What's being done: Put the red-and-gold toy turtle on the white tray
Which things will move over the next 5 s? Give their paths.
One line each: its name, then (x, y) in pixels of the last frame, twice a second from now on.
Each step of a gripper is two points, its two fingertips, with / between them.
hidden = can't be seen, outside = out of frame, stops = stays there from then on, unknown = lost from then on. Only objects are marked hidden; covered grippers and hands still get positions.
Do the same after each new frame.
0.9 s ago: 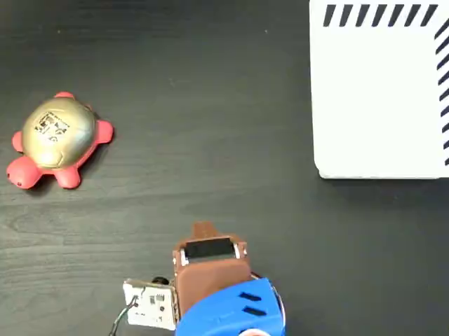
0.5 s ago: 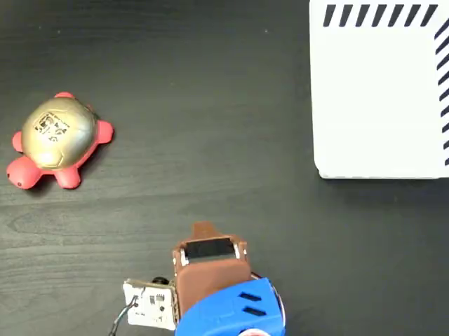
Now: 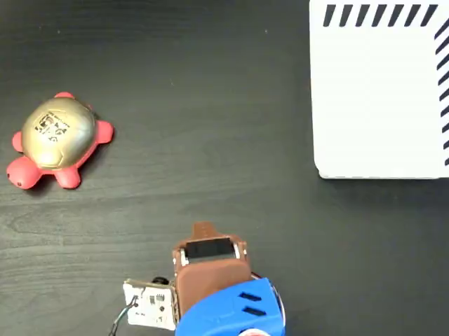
red-and-gold toy turtle: (60, 141) (60, 141) (60, 141) (60, 141) (60, 141) (59, 140) (59, 138) (58, 136) (56, 133) (76, 112) (178, 18)
brown robot gripper: (203, 223)/(204, 228) (196, 220)/(198, 226) (133, 169)/(140, 181) (80, 128)/(97, 166) (53, 108)/(76, 165) (45, 103)/(70, 165) (48, 108)/(71, 163) (50, 110)/(71, 160) (49, 108)/(68, 156) (71, 89)/(87, 134) (188, 1)/(193, 45)

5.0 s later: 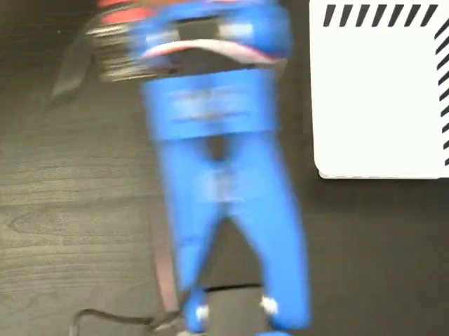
red-and-gold toy turtle: (178, 18) (378, 43) (392, 75) (388, 81) (387, 79) (382, 81) stops
brown robot gripper: (188, 1)/(193, 45) (394, 21)/(380, 69) (406, 54)/(390, 100) (403, 59)/(386, 106) (408, 46)/(386, 107) (413, 29)/(388, 97) (396, 21)/(381, 61) (284, 116)/(278, 136) (201, 193)/(202, 199) (200, 219)/(201, 224) (195, 222)/(197, 228)

